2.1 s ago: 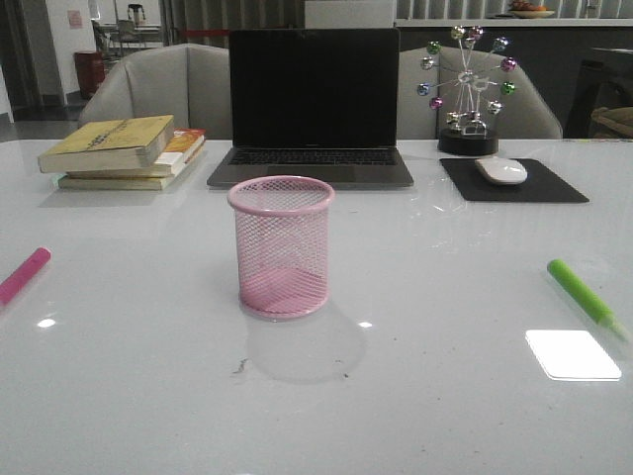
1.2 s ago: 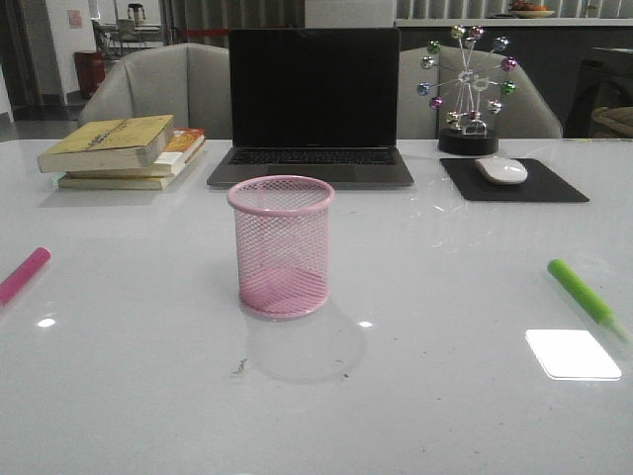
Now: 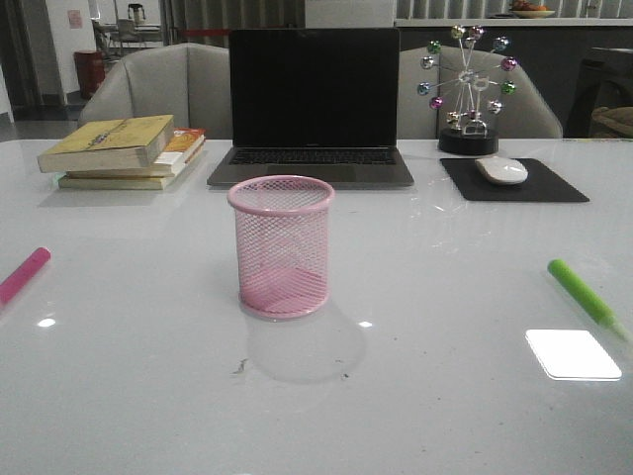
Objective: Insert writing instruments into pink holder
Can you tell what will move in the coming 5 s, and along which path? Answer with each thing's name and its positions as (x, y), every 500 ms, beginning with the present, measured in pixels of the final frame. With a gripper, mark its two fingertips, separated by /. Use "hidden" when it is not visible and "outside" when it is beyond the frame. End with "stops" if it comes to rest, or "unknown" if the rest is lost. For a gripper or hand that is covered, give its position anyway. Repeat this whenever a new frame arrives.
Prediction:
green pen: (587, 298) (587, 298) (587, 298) (587, 298) (588, 299) (591, 301) (593, 302) (524, 232) (398, 103) (306, 110) (280, 202)
robot's right gripper: outside outside (605, 251)/outside (555, 272)/(613, 267) (558, 290)/(592, 287) (560, 290)/(589, 288) (557, 299)/(595, 296) (550, 277)/(581, 275) (371, 28)/(401, 29) (269, 73)/(300, 73) (256, 141)/(297, 137)

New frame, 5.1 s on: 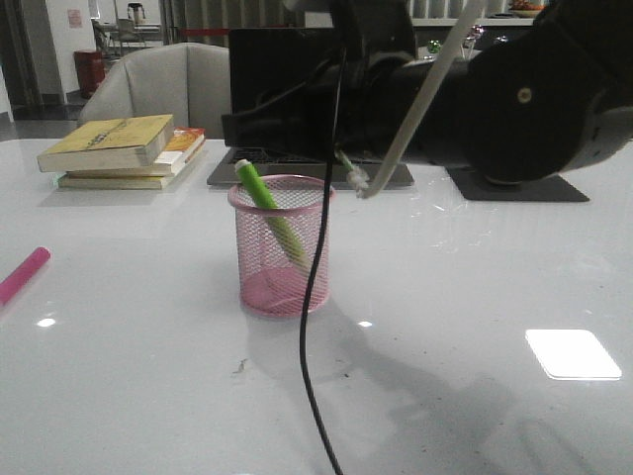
pink pen: (18, 281) (18, 281) (18, 281) (18, 281) (18, 281) (18, 281) (18, 281) (16, 282) (8, 288) (8, 228) (148, 83)
robot's left gripper: outside outside outside outside outside outside/(42, 268) outside/(56, 282) (3, 278)/(45, 281) outside/(31, 284) (4, 248)/(26, 248) (149, 43)/(171, 41)
robot's right gripper: (253, 129)/(299, 125) outside outside outside stops

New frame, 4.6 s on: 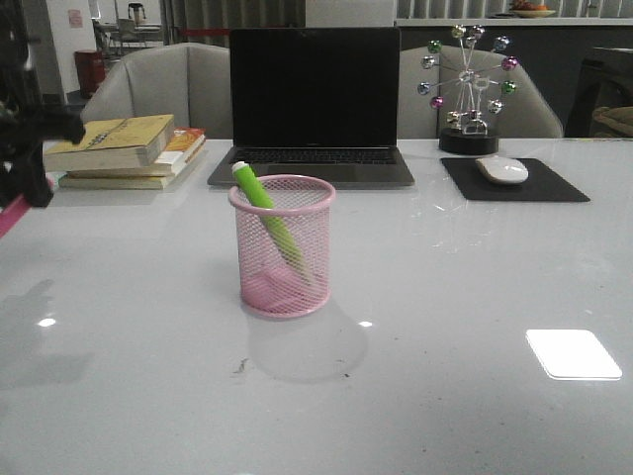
pink pen: (8, 218) (171, 62) (209, 116) (247, 170) (284, 224) stops
robot's left gripper: (12, 217)/(34, 217) (182, 18)/(204, 15) (314, 39)/(335, 37) (322, 152)/(344, 154) (295, 116)/(342, 120) outside outside outside outside outside outside

